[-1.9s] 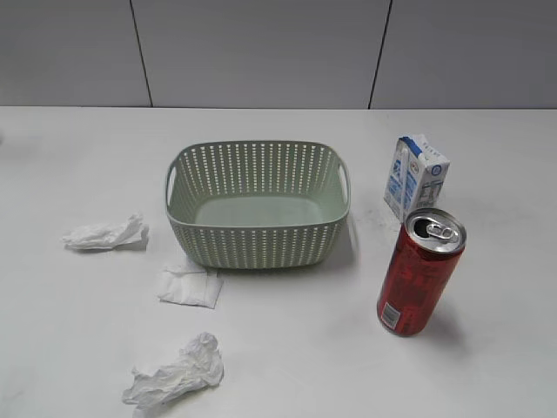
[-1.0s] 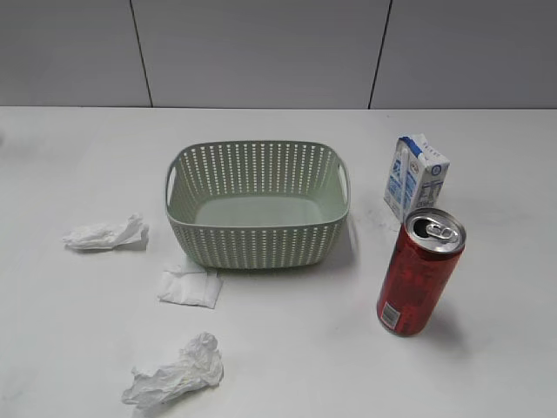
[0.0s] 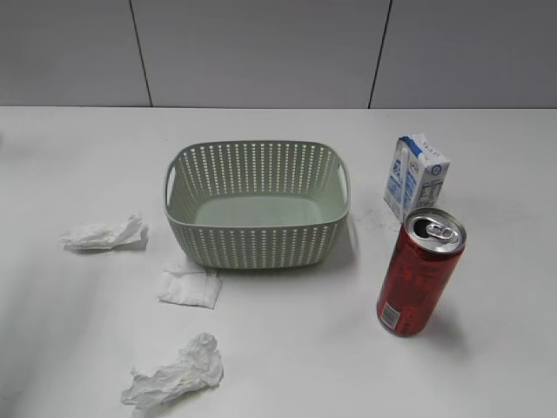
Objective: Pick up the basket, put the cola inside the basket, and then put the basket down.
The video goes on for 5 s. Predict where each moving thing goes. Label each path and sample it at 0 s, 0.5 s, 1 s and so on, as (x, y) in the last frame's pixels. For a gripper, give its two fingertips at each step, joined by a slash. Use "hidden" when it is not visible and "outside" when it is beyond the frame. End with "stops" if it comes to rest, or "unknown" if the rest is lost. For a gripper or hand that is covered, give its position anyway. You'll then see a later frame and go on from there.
green plastic basket: (258, 204) (258, 204) (258, 204) (258, 204) (258, 204) (259, 203) (248, 175) (234, 172) (221, 172) (216, 174) (221, 174)
robot's left gripper: outside (83, 96)/(131, 101) (144, 178)/(187, 184) (157, 204)/(199, 206) (166, 204)/(195, 204) (182, 207)/(185, 206) (172, 180)/(172, 180) (139, 170)/(139, 170) (136, 165)/(136, 165) (141, 166)/(141, 166) (144, 168)/(145, 168)
robot's right gripper: outside outside outside outside outside outside outside outside (493, 218)/(551, 219) (413, 221)/(476, 217) (399, 231)/(459, 226)

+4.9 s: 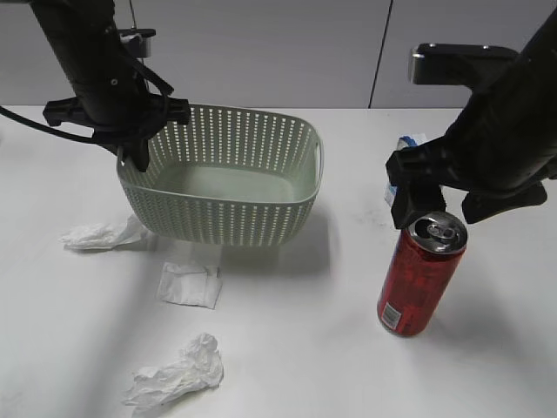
green plastic basket: (220, 174) (225, 173) (238, 170) (251, 167) (264, 171) (271, 176) (270, 178) (272, 181) (278, 177) (281, 164) (277, 161)
red cola can: (420, 272) (419, 268) (395, 176) (370, 84) (334, 84) (303, 144) (298, 153) (300, 155) (304, 149) (306, 138) (298, 138)
robot's left gripper: (145, 167)/(145, 167) (149, 169)/(149, 169) (156, 170)/(156, 170) (168, 165)/(169, 165) (192, 168)/(193, 168) (194, 168)/(194, 168) (192, 168)/(192, 168) (195, 180)/(195, 180) (198, 176)/(198, 176) (202, 166)/(202, 166) (199, 173)/(199, 173)
robot's right gripper: (401, 221)/(462, 218) (396, 256)/(454, 252) (420, 264)/(470, 254) outside (304, 82)/(345, 72) (279, 127)/(319, 118) (294, 72)/(346, 59) (441, 24)/(493, 21) outside outside outside

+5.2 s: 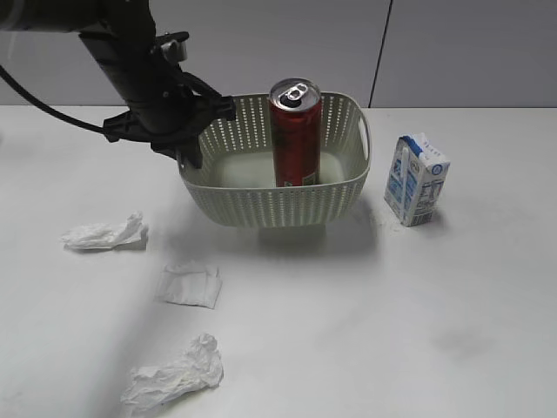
green plastic basket: (275, 160) (275, 174) (275, 188) stops
red cola can: (295, 138) (293, 150) (292, 163) stops
robot's left gripper: (201, 166)/(201, 165) (192, 185)/(223, 179) (72, 140)/(127, 127) outside outside outside stops

